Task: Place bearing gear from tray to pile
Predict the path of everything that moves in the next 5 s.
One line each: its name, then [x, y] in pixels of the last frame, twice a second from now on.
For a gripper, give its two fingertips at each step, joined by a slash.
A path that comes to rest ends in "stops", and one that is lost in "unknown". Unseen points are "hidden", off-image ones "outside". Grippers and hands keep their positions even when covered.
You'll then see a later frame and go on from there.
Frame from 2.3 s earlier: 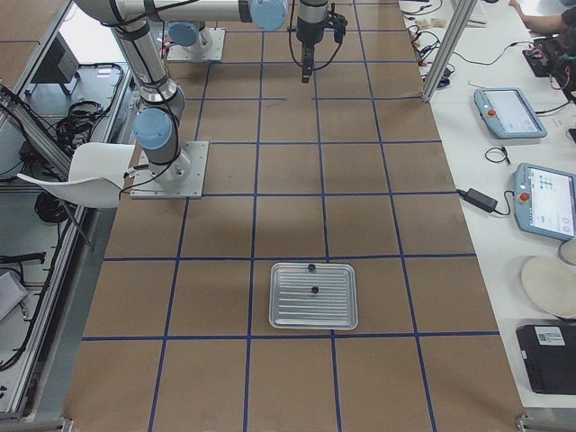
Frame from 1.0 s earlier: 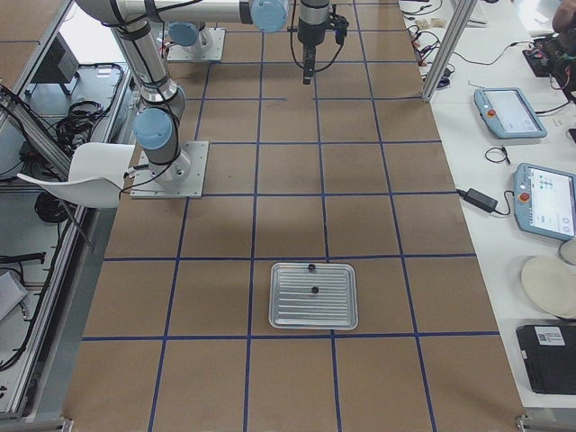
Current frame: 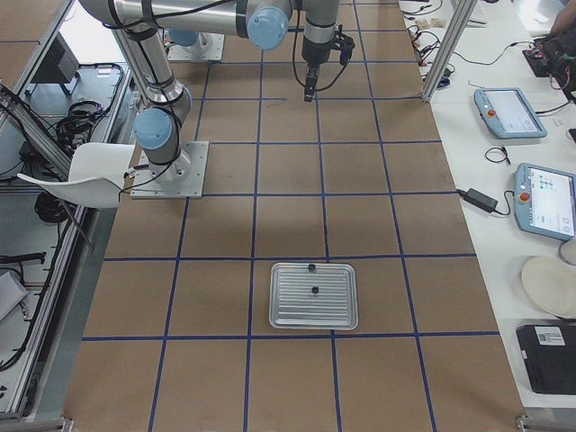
robot's right gripper: [311, 83]/[308, 102] [312, 125]/[307, 148] [309, 177]/[305, 202] [307, 234]/[308, 262] [308, 251]/[309, 279] [308, 265]/[309, 293] [313, 273]/[313, 299] [315, 278]/[315, 302] [314, 280]/[314, 301] [314, 281]/[314, 301] [314, 286]/[313, 297]

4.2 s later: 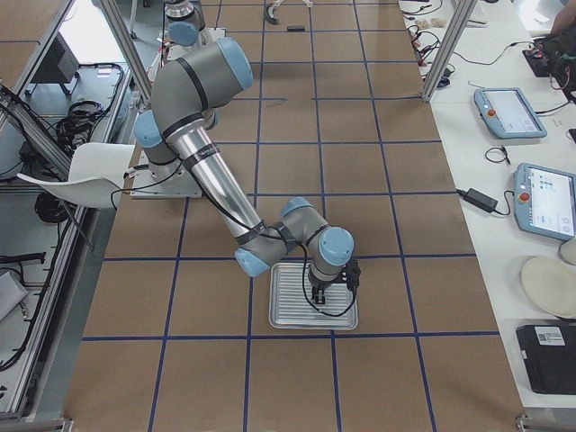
small black bearing gear: hidden hidden [319, 298] [322, 279] [326, 250] [330, 190] [333, 130] [325, 107] [312, 100] [299, 94] [299, 94]
robot's right gripper: [314, 281]/[314, 301] [314, 282]/[314, 300] [313, 288]/[313, 295] [315, 285]/[315, 292] [320, 238]/[320, 245] [334, 175]/[334, 181] [336, 120]/[335, 124] [322, 97]/[320, 101] [307, 92]/[305, 96] [299, 88]/[297, 92] [317, 83]/[312, 98]

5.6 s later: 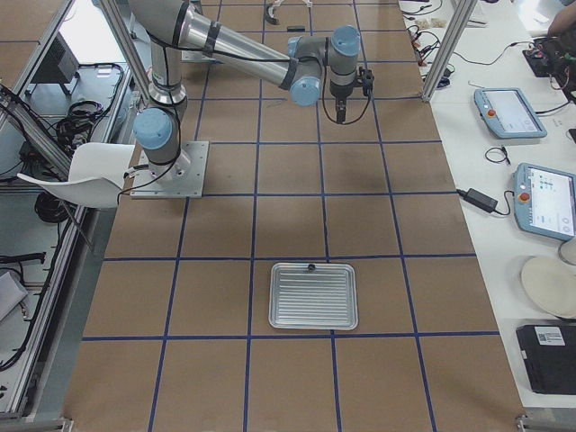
small black bearing gear: hidden hidden [299, 94] [299, 94] [299, 94] [299, 94] [299, 94] [299, 94] [299, 93] [306, 79] [312, 66]
robot's left gripper: outside [310, 12]/[313, 23] [305, 47]/[309, 59] [297, 62]/[302, 75] [296, 72]/[301, 85] [295, 79]/[300, 92] [295, 82]/[299, 96] [297, 86]/[301, 97] [299, 91]/[300, 95] [301, 88]/[301, 91] [312, 70]/[313, 73]
robot's right gripper: [338, 102]/[339, 122] [337, 144]/[342, 166] [321, 188]/[335, 210] [300, 225]/[323, 243] [296, 255]/[320, 270] [300, 260]/[325, 272] [302, 264]/[327, 274] [302, 264]/[325, 274] [303, 264]/[323, 273] [303, 265]/[322, 273] [304, 271]/[311, 274]

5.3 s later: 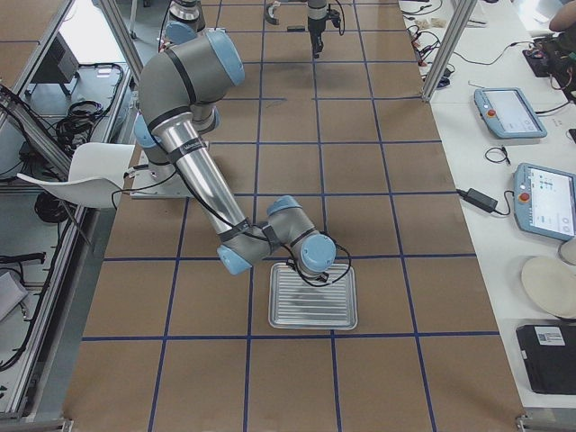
small black bearing gear: [317, 57] [311, 39] [304, 21] [301, 14] stops
robot's left gripper: [315, 54]/[316, 57] [313, 32]/[313, 34] [305, 15]/[305, 17] [300, 12]/[300, 15] [301, 7]/[300, 15] [302, 4]/[302, 14] outside/[310, 10] outside stops
robot's right gripper: [305, 274]/[305, 274] [303, 272]/[303, 272] [298, 266]/[312, 272] [300, 264]/[316, 271] [302, 264]/[316, 271] [305, 266]/[312, 269] [306, 261]/[313, 264] [318, 228]/[324, 232] [326, 186]/[331, 191] [323, 147]/[327, 152] [317, 124]/[320, 128]

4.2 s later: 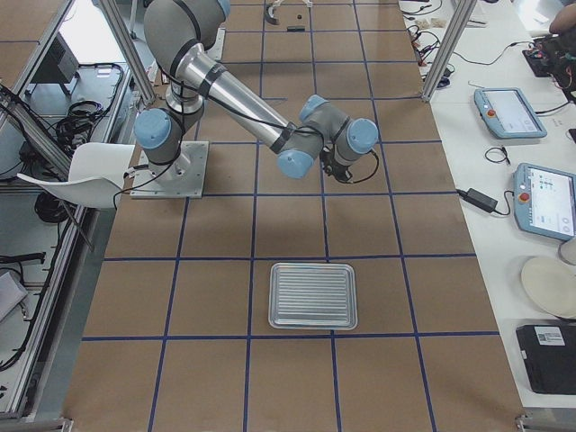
robot's left gripper: outside outside outside outside outside outside outside/[313, 5] [299, 48]/[305, 60] [286, 79]/[292, 91] [288, 85]/[294, 97] [290, 87]/[296, 99]
robot's right gripper: [325, 166]/[330, 171] [321, 134]/[324, 139] [312, 112]/[315, 117] [300, 91]/[301, 96] [292, 86]/[294, 91] [295, 82]/[300, 93] [313, 82]/[317, 100] [315, 82]/[313, 101] [311, 72]/[307, 91] [310, 71]/[307, 89] [308, 68]/[305, 86]

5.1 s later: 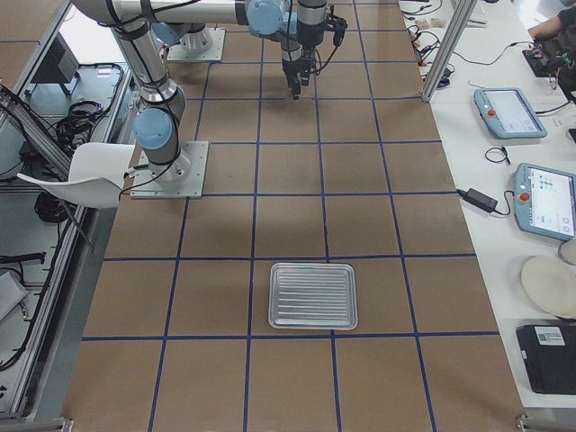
robot's left gripper: [291, 87]/[296, 99] [293, 93]/[295, 97] [299, 85]/[301, 88] [310, 61]/[312, 64] [307, 33]/[308, 36] [299, 17]/[299, 20] [299, 15]/[299, 20] [304, 2]/[305, 12] outside/[311, 8] outside outside
robot's right gripper: [308, 67]/[305, 85] [306, 58]/[302, 77] [302, 56]/[296, 75] [299, 59]/[293, 77] [296, 61]/[290, 79] [296, 62]/[290, 79] [297, 63]/[291, 80] [296, 61]/[290, 78] stops

